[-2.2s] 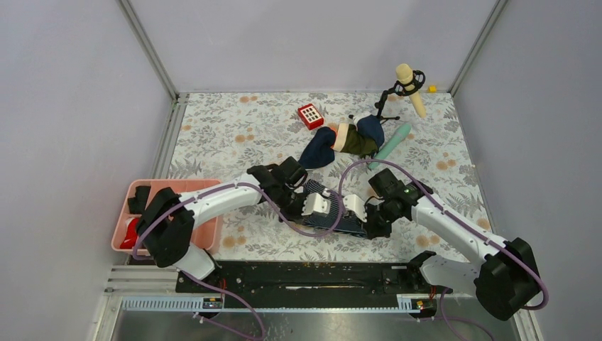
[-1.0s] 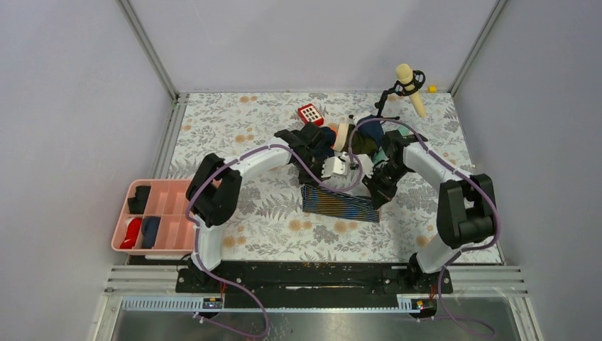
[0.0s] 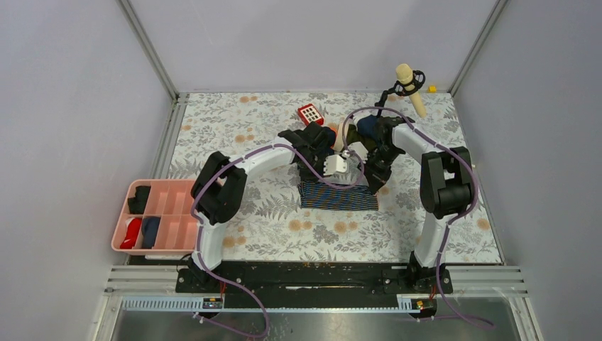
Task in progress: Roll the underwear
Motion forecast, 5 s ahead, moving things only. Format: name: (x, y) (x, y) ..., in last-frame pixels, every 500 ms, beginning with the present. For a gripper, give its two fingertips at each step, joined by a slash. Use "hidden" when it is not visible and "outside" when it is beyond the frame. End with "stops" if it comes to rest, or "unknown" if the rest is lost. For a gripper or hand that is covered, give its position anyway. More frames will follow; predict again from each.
robot's left gripper: (315, 181)/(315, 181) (315, 169)/(316, 177) (310, 164)/(318, 178) (304, 195)/(314, 204) (301, 196)/(315, 201) (293, 190)/(308, 193) (286, 182)/(301, 183) (282, 176)/(298, 176) (274, 179)/(289, 178) (274, 181)/(289, 180) (271, 184)/(285, 183)
robot's right gripper: (373, 192)/(373, 192) (369, 184)/(373, 176) (369, 183)/(375, 172) (369, 182)/(374, 176) (370, 184)/(374, 177) (369, 177)/(375, 166) (370, 188)/(375, 178) (370, 190)/(375, 183) (367, 187)/(374, 177) (359, 198)/(366, 189) (355, 201)/(363, 192)

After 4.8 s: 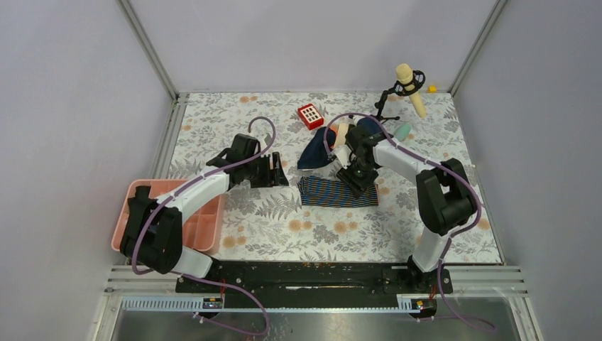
navy striped underwear: (339, 193) (332, 196) (326, 199) (327, 200) (326, 203) (323, 205) (323, 206) (321, 207) (317, 201) stops
robot's left gripper: (273, 184)/(287, 183) (270, 187)/(284, 185) (275, 197)/(289, 193) (285, 200)/(296, 196) (297, 179)/(307, 177) (287, 183)/(301, 180) (295, 212)/(307, 208) (306, 226)/(317, 223) (315, 236)/(325, 233) (311, 232)/(315, 229) (312, 231)/(312, 230)
robot's right gripper: (356, 198)/(364, 189) (348, 205)/(358, 198) (337, 203)/(349, 195) (355, 202)/(363, 198) (351, 221)/(355, 220) (341, 212)/(357, 215) (340, 221)/(349, 224) (338, 236)/(346, 240) (327, 231)/(328, 231) (327, 231)/(328, 232) (327, 226)/(336, 229)

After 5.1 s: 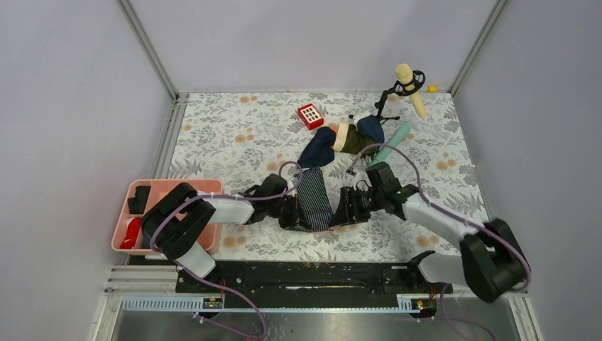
navy striped underwear: (314, 200) (312, 200) (312, 198) (312, 197) (312, 197) (310, 196) (309, 204) (312, 212) (313, 218) (313, 223) (313, 226)
robot's left gripper: (311, 229)/(312, 229) (309, 228)/(310, 227) (312, 223)/(313, 222) (311, 221)/(312, 220) (310, 219)/(311, 219) (310, 218)/(310, 217) (290, 216)/(302, 207) (294, 220)/(302, 236) (306, 236)/(308, 257) (306, 240)/(305, 257) (306, 246)/(305, 258)
robot's right gripper: (330, 224)/(339, 224) (314, 237)/(318, 218) (314, 240)/(314, 221) (312, 230)/(313, 214) (317, 230)/(317, 219) (314, 221)/(315, 218) (317, 233)/(317, 231) (321, 240)/(321, 238) (315, 239)/(314, 238) (314, 245)/(314, 245) (313, 247)/(313, 247)

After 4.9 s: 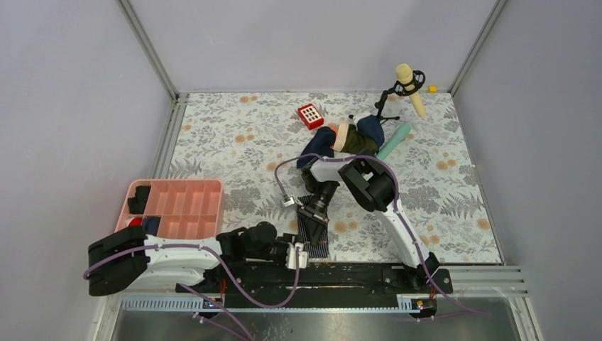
robot's left gripper: (306, 245)/(305, 258) (307, 240)/(306, 255) (305, 249)/(303, 260) (311, 250)/(310, 253) (313, 252)/(312, 254) (316, 249)/(315, 250) (314, 244)/(314, 245) (313, 238)/(313, 238) (311, 235)/(311, 235) (294, 195)/(299, 200) (306, 235)/(305, 247)
robot's right gripper: (313, 247)/(313, 246) (311, 246)/(312, 246) (311, 246)/(311, 246) (312, 245)/(313, 245) (310, 238)/(312, 234) (332, 186)/(347, 163) (335, 239)/(337, 218) (320, 251)/(319, 229) (313, 239)/(314, 237) stops

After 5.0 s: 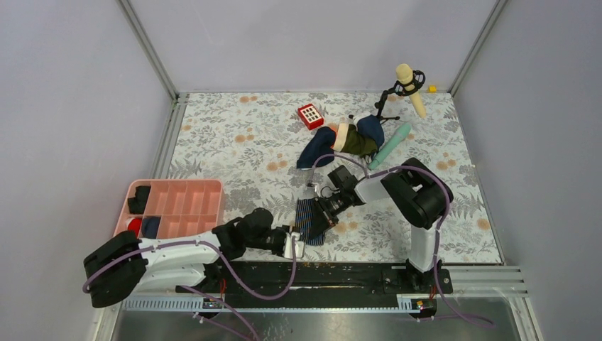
robot's left gripper: (305, 236)/(304, 247) (303, 235)/(301, 245) (311, 239)/(309, 245) (319, 240)/(317, 245) (319, 236)/(317, 240) (314, 242)/(314, 243) (314, 238)/(314, 239) (314, 236)/(314, 237) (297, 190)/(301, 194) (307, 238)/(304, 249) (309, 229)/(306, 241)
robot's right gripper: (310, 238)/(311, 237) (311, 240)/(311, 240) (314, 241)/(314, 241) (319, 211)/(330, 206) (356, 217)/(365, 197) (339, 260)/(336, 235) (321, 253)/(322, 232) (320, 243)/(321, 239) (319, 235)/(320, 233) (316, 231)/(317, 230) (315, 232)/(316, 232)

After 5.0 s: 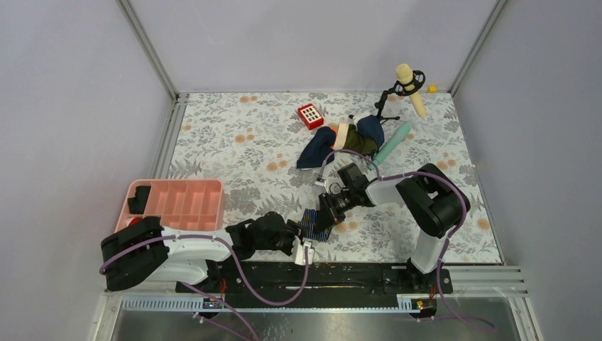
navy striped underwear: (316, 225) (319, 224) (328, 222) (340, 231) (336, 242) (335, 241) (335, 239) stops
robot's left gripper: (308, 229)/(306, 241) (316, 228)/(314, 236) (322, 228)/(320, 235) (337, 232)/(333, 237) (335, 244)/(335, 246) (333, 242)/(335, 242) (332, 241)/(334, 241) (330, 239)/(333, 238) (313, 209)/(319, 209) (319, 227)/(320, 244) (330, 229)/(327, 245)
robot's right gripper: (315, 232)/(316, 232) (317, 231)/(319, 231) (324, 228)/(334, 226) (358, 173)/(375, 160) (375, 231)/(381, 212) (355, 260)/(350, 238) (337, 248)/(335, 228) (336, 245)/(333, 233) (336, 236)/(336, 236) (339, 233)/(339, 233) (341, 232)/(341, 232)

